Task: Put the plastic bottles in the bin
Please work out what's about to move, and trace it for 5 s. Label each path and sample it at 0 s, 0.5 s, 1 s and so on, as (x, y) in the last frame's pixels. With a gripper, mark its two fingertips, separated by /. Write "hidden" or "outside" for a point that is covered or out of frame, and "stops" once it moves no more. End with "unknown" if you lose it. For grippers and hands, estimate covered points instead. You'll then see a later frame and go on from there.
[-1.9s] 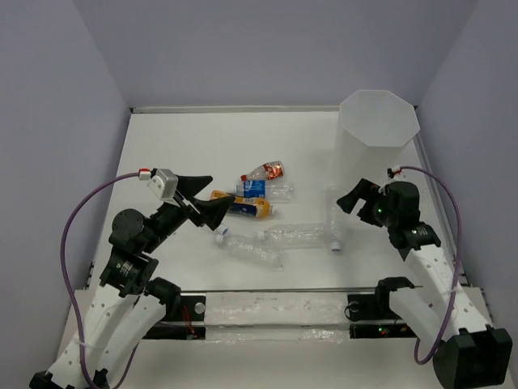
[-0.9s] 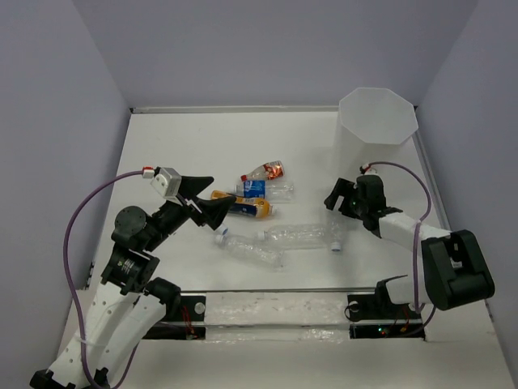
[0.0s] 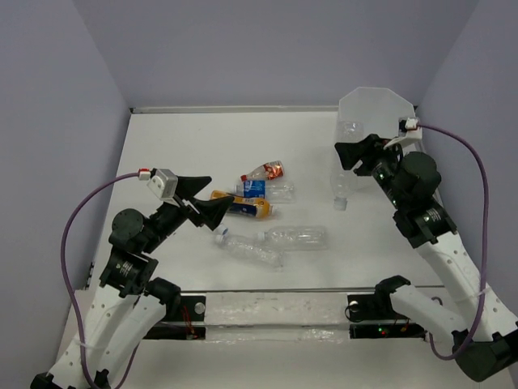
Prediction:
clear plastic bottle: (346, 164) (376, 79) (383, 111) hidden hidden hidden hidden hidden hidden hidden hidden
clear plastic bottle: (200, 211) (200, 211) (200, 211) (200, 211) (200, 211) (199, 212) (198, 213) (191, 203) (248, 118) (372, 75) (386, 110)
robot's left gripper: (212, 177)/(234, 195) (208, 177)/(232, 194) (205, 175)/(229, 190) (187, 171)/(214, 177) (125, 184)/(151, 166) (120, 187)/(144, 168) (119, 186)/(144, 167) (116, 185)/(141, 167) (122, 182)/(149, 166) (142, 175)/(170, 166) (147, 174)/(175, 167)
robot's right gripper: (338, 141)/(353, 143) (375, 55)/(397, 61) (385, 77)/(416, 86) (312, 92)/(341, 86) (201, 175)/(217, 156) (177, 204)/(192, 184) (176, 214)/(187, 196) (164, 198)/(174, 185) (205, 101)/(219, 93) (378, 33)/(399, 37) (382, 80)/(409, 87)

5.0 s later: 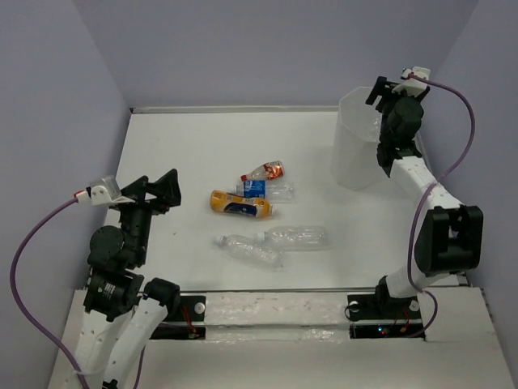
clear plastic bottle: (386, 110) hidden (380, 136) (380, 136) (380, 136) (380, 136) (380, 136) hidden hidden (380, 136) (380, 136)
orange bottle with dark blue label: (241, 205) (241, 205) (241, 205) (241, 207) (241, 212) (240, 203) (294, 110) (375, 98) (384, 126) (377, 146) (377, 146)
robot's left gripper: (147, 174)/(175, 167) (145, 174)/(174, 167) (137, 175)/(166, 166) (136, 175)/(166, 166) (137, 175)/(166, 166) (137, 175)/(166, 166) (137, 175)/(166, 167) (139, 175)/(168, 168) stops
robot's right gripper: (382, 80)/(409, 87) (284, 114)/(305, 102) (227, 201)/(238, 179) (216, 213)/(224, 192) (213, 221)/(220, 199) (212, 213)/(217, 195) (248, 92)/(269, 75) (385, 62)/(408, 67) (384, 74)/(409, 86) (313, 112)/(330, 108) (240, 237)/(252, 215)

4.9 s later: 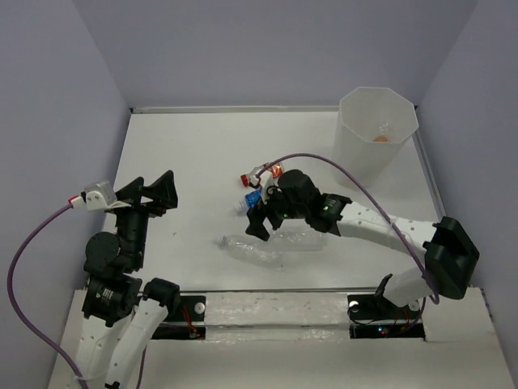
clear plastic bottle: (250, 250) (249, 250) (245, 250) (261, 182) (330, 112) (387, 100) (389, 120) stops
clear plastic bottle: (293, 237) (293, 239) (293, 242) (293, 242) (293, 240) (293, 241) (293, 241) (293, 243) (290, 244) (320, 182) (370, 89)
robot's left gripper: (142, 175)/(171, 168) (143, 174)/(172, 168) (143, 174)/(172, 168) (143, 174)/(172, 168) (146, 175)/(175, 170) (147, 175)/(176, 171) (149, 174)/(178, 171) (150, 174)/(179, 171) (151, 174)/(180, 171) (155, 173)/(184, 170) (157, 173)/(186, 171)
robot's right gripper: (245, 230)/(257, 208) (234, 250)/(244, 227) (227, 254)/(234, 236) (215, 205)/(228, 186) (354, 56)/(380, 58) (375, 68)/(401, 77) (375, 67)/(404, 74) (272, 221)/(293, 203) (272, 248)/(285, 229) (259, 199)/(273, 184) (367, 57)/(392, 63)

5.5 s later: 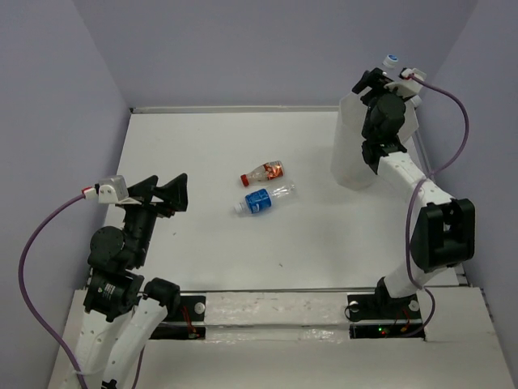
clear bottle with blue label: (265, 199) (265, 199) (265, 199) (266, 199) (267, 203) (267, 191) (305, 141) (361, 89) (363, 106) (371, 113) (374, 114)
robot's left gripper: (157, 173)/(186, 171) (158, 173)/(187, 172) (153, 174)/(182, 171) (152, 174)/(181, 171) (156, 173)/(185, 170) (156, 173)/(185, 170) (157, 173)/(185, 171) (157, 173)/(186, 171) (159, 173)/(188, 172) (170, 171)/(199, 171) (205, 173)/(230, 175)
robot's right gripper: (370, 70)/(392, 84) (379, 67)/(406, 83) (262, 131)/(281, 108) (257, 189)/(265, 165) (253, 210)/(259, 186) (252, 216)/(258, 198) (260, 151)/(275, 132) (359, 61)/(383, 66) (359, 90)/(375, 103) (375, 89)/(396, 105) (383, 96)/(408, 109)

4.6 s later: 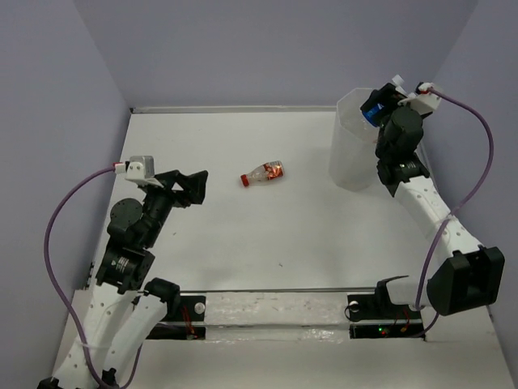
clear bottle with blue label: (373, 114) (374, 113) (375, 113) (375, 113) (375, 113) (375, 113) (375, 113) (375, 113) (375, 113) (386, 126) (392, 129)
small bottle with red cap and label: (264, 173) (264, 173) (264, 173) hidden (266, 174) (273, 157) (300, 86) (348, 80) (359, 81) (353, 108) (351, 118)
robot's left gripper: (180, 170)/(207, 170) (214, 174)/(238, 176) (264, 163)/(286, 179) (271, 161)/(288, 180) (267, 166)/(274, 174) (269, 160)/(276, 166) (296, 70)/(306, 75) (342, 68)/(351, 71) (358, 65)/(369, 67) (341, 91)/(363, 99) (346, 81)/(377, 95)
robot's right gripper: (378, 89)/(401, 105) (381, 114)/(404, 124) (357, 158)/(377, 162) (359, 172)/(379, 174) (356, 175)/(376, 175) (361, 176)/(381, 177) (372, 182)/(390, 187) (359, 190)/(376, 193) (355, 195)/(371, 196) stops

